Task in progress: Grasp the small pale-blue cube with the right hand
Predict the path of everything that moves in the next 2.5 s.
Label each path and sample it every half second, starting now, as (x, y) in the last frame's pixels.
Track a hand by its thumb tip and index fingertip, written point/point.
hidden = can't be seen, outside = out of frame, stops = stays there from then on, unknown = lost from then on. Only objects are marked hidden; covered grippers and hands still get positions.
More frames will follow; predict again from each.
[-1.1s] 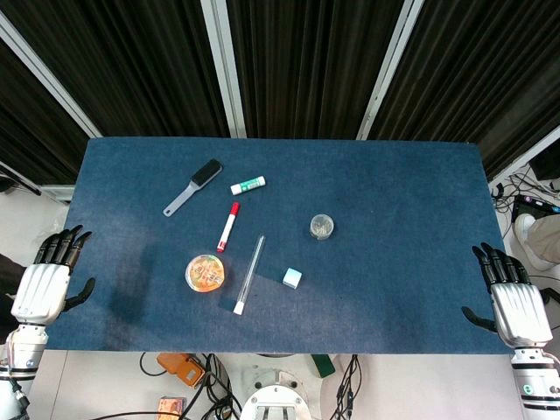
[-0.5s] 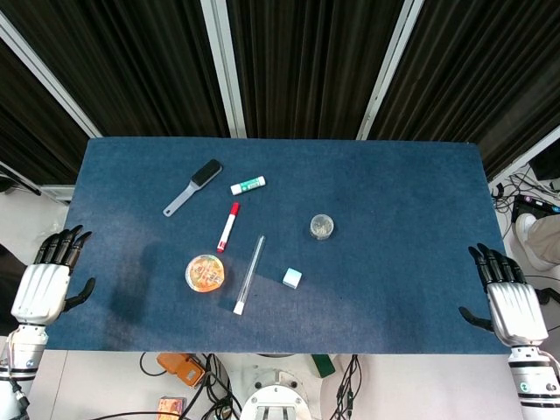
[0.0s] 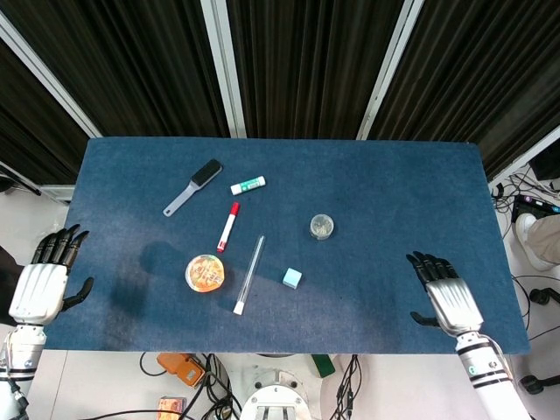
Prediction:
right robot hand: (411, 312)/(407, 255) (359, 291)/(345, 245) (318, 281)/(302, 245) (295, 286)/(278, 257) (288, 290)/(276, 267) (283, 290)/(275, 272)

